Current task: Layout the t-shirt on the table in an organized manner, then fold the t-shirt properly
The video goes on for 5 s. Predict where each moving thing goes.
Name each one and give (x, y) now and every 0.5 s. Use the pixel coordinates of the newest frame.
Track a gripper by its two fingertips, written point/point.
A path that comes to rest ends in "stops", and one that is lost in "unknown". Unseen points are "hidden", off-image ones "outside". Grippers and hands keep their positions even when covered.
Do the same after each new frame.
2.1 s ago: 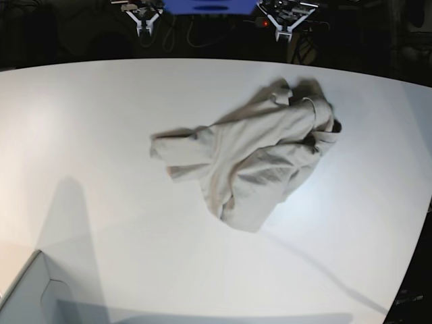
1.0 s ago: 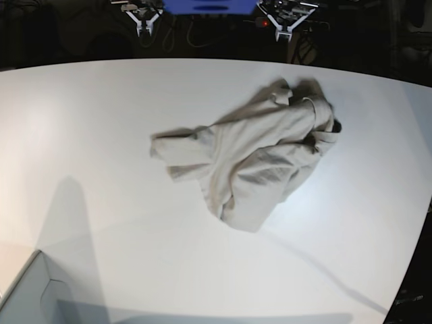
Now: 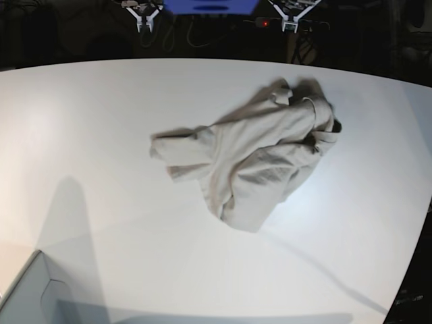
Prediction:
beige t-shirt: (252, 157) (252, 157) (252, 157) (252, 157) (252, 157) (252, 157) (252, 157) (252, 157) (252, 159) (270, 173) (290, 197)
robot's left gripper: outside (280, 3)/(280, 3) (290, 30)/(290, 30) (298, 61)/(298, 61) (320, 86)/(320, 86) (346, 102)/(325, 106) (361, 143)/(335, 147) (359, 121)/(339, 132) (338, 130)/(326, 136) (349, 216)/(348, 217) (323, 283)/(321, 283)
robot's right gripper: outside outside (146, 19)/(145, 19) (131, 39)/(131, 39) (126, 66)/(125, 66) (144, 93)/(136, 94) (149, 125)/(131, 128) (152, 127)/(128, 131) (153, 127)/(129, 131) (149, 133)/(124, 137) (99, 138)/(76, 138)

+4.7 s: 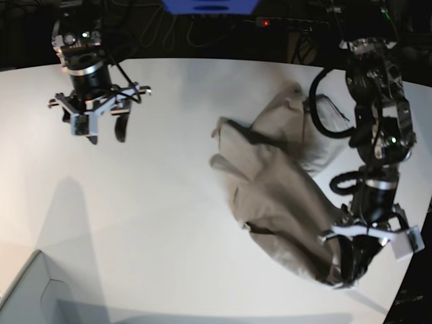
beige t-shirt: (287, 186) (292, 204) (295, 216) (250, 196) (248, 197) (247, 197) (247, 197) (247, 197) (246, 205) (272, 217) (290, 225)
robot's left gripper: (353, 272)/(352, 273) (323, 322)/(321, 323) outside (193, 254)/(154, 246) (312, 174)/(280, 178) (319, 134)/(289, 137) (320, 142)/(291, 146) (295, 146)/(288, 146) (344, 205)/(343, 205) (374, 320)/(373, 321) outside
robot's right gripper: (124, 138)/(100, 140) (100, 139)/(77, 139) (86, 140)/(63, 139) (83, 139)/(60, 138) (107, 138)/(85, 137) (131, 134)/(109, 135) (131, 132)/(109, 133) (130, 132)/(107, 133) (126, 135)/(103, 136) (107, 134)/(85, 135) (112, 137)/(89, 137)

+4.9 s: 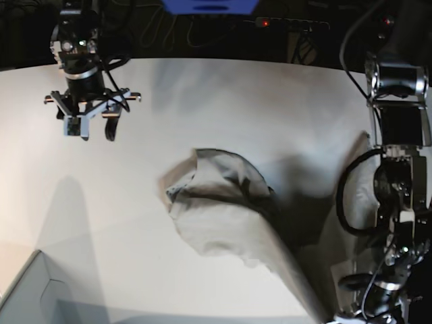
beige t-shirt: (294, 226) (274, 221) (281, 211) (290, 202) (289, 200) (290, 209) (278, 256) (249, 289) (235, 252) (233, 204) (236, 195)
robot's left gripper: outside outside (403, 219)/(402, 219) (414, 183)/(413, 183) (410, 181)/(409, 181) (415, 184)/(414, 184) (421, 293)/(420, 294) outside (387, 310)/(386, 310) (370, 183)/(370, 184) (377, 159)/(376, 159)
robot's right gripper: (112, 138)/(90, 137) (112, 159)/(90, 159) (167, 223)/(146, 226) (192, 217)/(173, 221) (206, 224)/(187, 228) (198, 220)/(195, 221) outside outside (103, 302)/(100, 302) (149, 172)/(146, 172) (132, 168)/(110, 169)

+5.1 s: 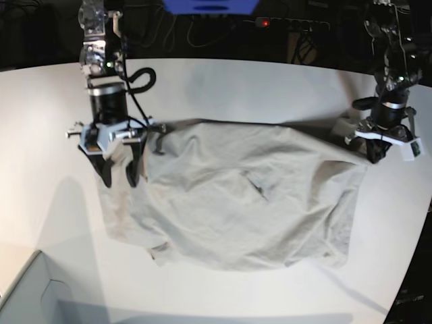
beige t-shirt: (236, 194) (236, 194) (235, 189) (233, 185) (230, 182) (228, 180) stops
robot's left gripper: (376, 159)/(375, 159) (376, 158)/(375, 159) (376, 160)/(375, 160) (376, 168)/(375, 168) (376, 167)/(375, 167) (375, 167)/(375, 168) (372, 175)/(371, 175) (336, 190)/(334, 190) (344, 186)/(317, 186) (360, 113)/(337, 119) (357, 121)/(343, 126)
robot's right gripper: (136, 183)/(114, 184) (206, 215)/(187, 221) (191, 185)/(174, 191) (188, 167)/(171, 173) (182, 175)/(181, 175) (164, 175)/(163, 176) (179, 104)/(178, 105) (181, 107)/(180, 107) (181, 115)/(179, 115) stops

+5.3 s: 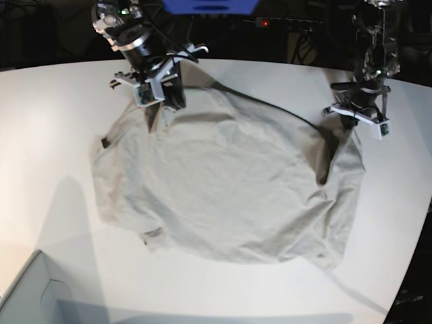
beige t-shirt: (226, 176) (229, 174) (233, 174) (233, 174) (233, 174) (233, 174) (229, 182) (221, 194) (214, 207) (201, 258) (189, 300)
robot's left gripper: (348, 126)/(347, 126) (391, 136)/(391, 136) (397, 138)/(396, 138) (397, 138)/(396, 138) (397, 138)/(396, 139) (396, 138)/(395, 139) (396, 138)/(395, 139) (397, 143)/(396, 144) (419, 205)/(418, 206) outside outside
robot's right gripper: (183, 104)/(182, 105) (226, 62)/(208, 74) (177, 113)/(155, 121) (176, 134)/(157, 143) (159, 137)/(139, 144) (167, 127)/(148, 135) (176, 128)/(158, 137) (164, 143)/(163, 143) (115, 257)/(114, 257) outside outside

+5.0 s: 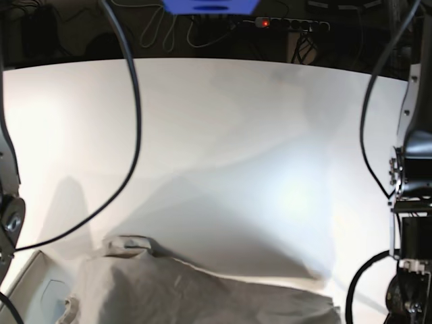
beige t-shirt: (189, 300) (204, 262) (219, 224) (222, 213) (206, 252) (200, 290) (196, 299) (172, 297) (169, 240) (181, 239) (192, 238)
robot's left gripper: outside outside (362, 182)/(361, 182) (395, 173)/(395, 174) (367, 314)/(367, 314) outside outside outside (305, 195)/(304, 195) (368, 199)/(367, 199) (362, 292)/(361, 292)
robot's right gripper: outside outside (91, 176)/(90, 176) (83, 159)/(82, 159) outside outside outside outside (44, 179)/(43, 179) (38, 184)/(37, 184) (54, 286)/(53, 286)

